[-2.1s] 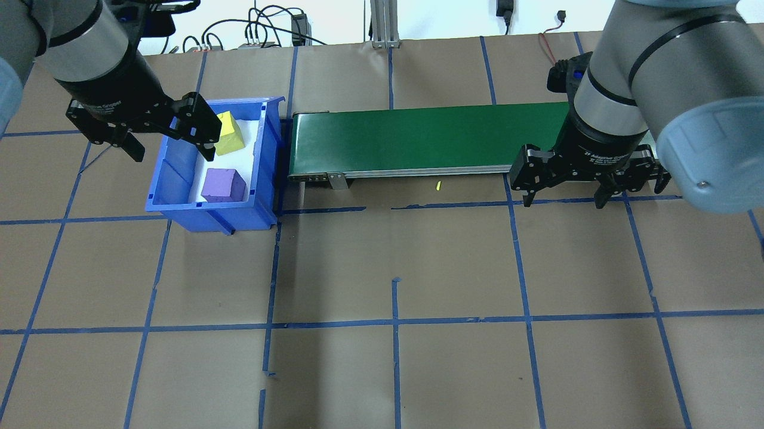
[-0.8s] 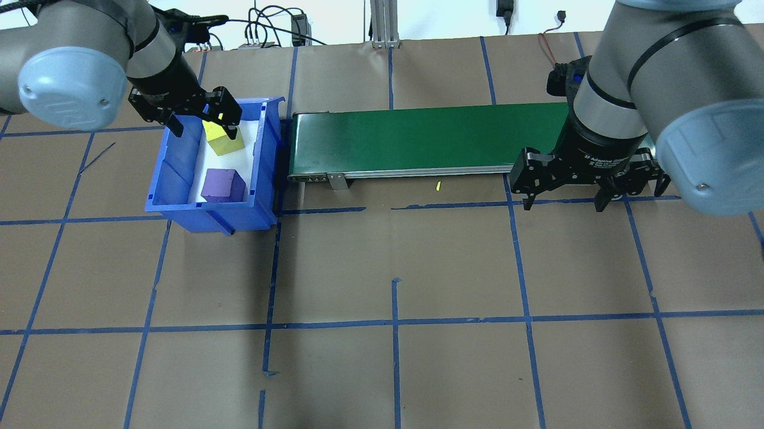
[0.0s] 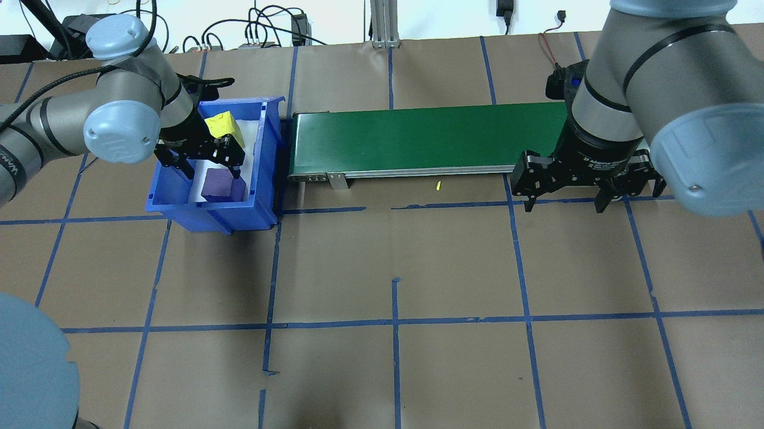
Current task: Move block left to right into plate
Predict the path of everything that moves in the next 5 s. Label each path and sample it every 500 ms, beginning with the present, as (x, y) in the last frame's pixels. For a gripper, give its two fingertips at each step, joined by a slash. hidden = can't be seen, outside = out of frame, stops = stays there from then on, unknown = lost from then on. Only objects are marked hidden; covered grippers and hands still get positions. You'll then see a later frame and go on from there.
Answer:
purple block: (223, 186) (222, 183) (214, 157) (224, 117) (292, 115) (325, 132) (333, 136) (345, 135) (361, 135) (376, 133) (390, 133)
robot's left gripper: (194, 175)/(235, 175) (216, 187)/(234, 187) (195, 156)/(216, 155) (211, 110)/(236, 109) (287, 109)/(312, 109) (311, 128)/(339, 128) (305, 130)/(348, 130) (280, 107)/(326, 105) (215, 104)/(261, 97) (193, 122)/(235, 112) (204, 131)/(238, 121)
robot's right gripper: (529, 206)/(595, 207) (532, 206)/(598, 206) (531, 209)/(597, 209) (531, 210)/(597, 210) (531, 210)/(597, 211) (531, 207)/(596, 205) (496, 159)/(547, 160) (469, 123)/(513, 130) (450, 117)/(491, 129) (444, 118)/(484, 133) (443, 127)/(481, 141)

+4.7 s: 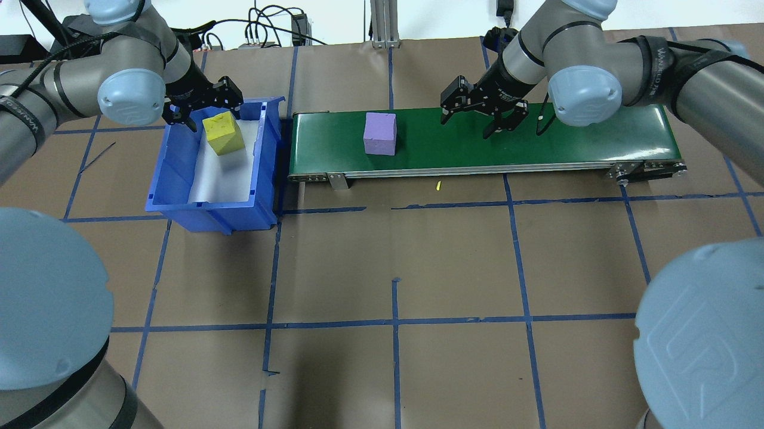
purple block: (380, 133) (394, 133) (409, 132) (424, 132) (440, 131) (456, 132) (473, 131) (537, 116) (701, 114) hidden hidden
yellow block: (223, 132) (225, 132) (223, 127) (215, 112) (222, 105) (257, 111) (297, 121) (310, 132) (316, 137) (327, 134) (338, 132)
robot's left gripper: (196, 127)/(236, 116) (211, 133)/(237, 125) (215, 128)/(233, 123) (199, 109)/(219, 103) (208, 101)/(229, 97) (249, 107)/(269, 105) (289, 117)/(308, 116) (302, 128)/(320, 127) (298, 133)/(332, 131) (297, 126)/(338, 123) (272, 112)/(320, 108)
robot's right gripper: (443, 121)/(483, 135) (443, 128)/(481, 142) (442, 128)/(481, 142) (440, 122)/(478, 136) (439, 122)/(477, 136) (438, 124)/(476, 138) (458, 137)/(470, 140) (520, 123)/(531, 121) (717, 132)/(728, 125) outside outside

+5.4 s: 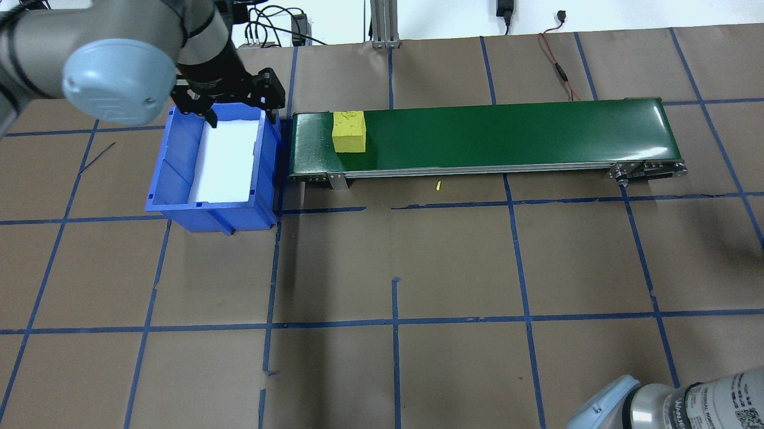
yellow block: (349, 131) (364, 131) (379, 130) (395, 130) (411, 129) (427, 129) (444, 128) (457, 127) (467, 126) (477, 125) (485, 126)
robot's left gripper: (217, 123)/(271, 120) (155, 145)/(218, 141) (144, 157)/(211, 154) (139, 158)/(206, 157) (139, 149)/(205, 148) stops
robot's right gripper: outside (752, 196)/outside (610, 145)/(656, 145) (520, 126)/(563, 137) (490, 113)/(530, 127) (477, 114)/(516, 128) stops

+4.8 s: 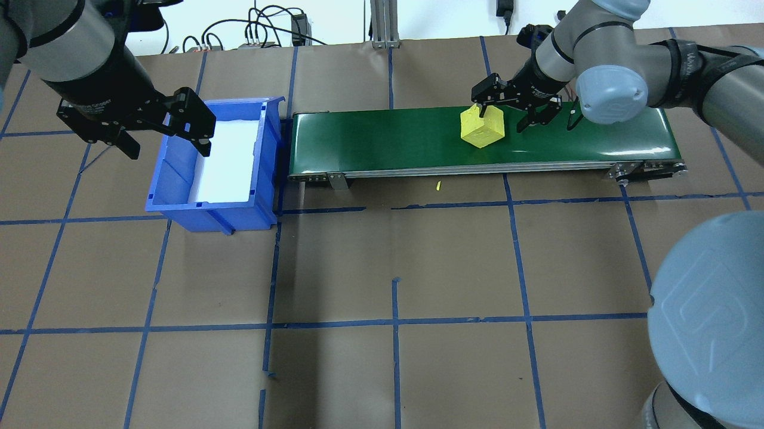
yellow block: (482, 125) (489, 126) (500, 126) (541, 116) (612, 101) hidden hidden hidden hidden hidden hidden
robot's right gripper: (478, 116)/(517, 129) (477, 117)/(516, 130) (477, 118)/(515, 131) (507, 131)/(510, 132) (622, 105)/(626, 104) outside outside outside outside outside (616, 171)/(675, 165)

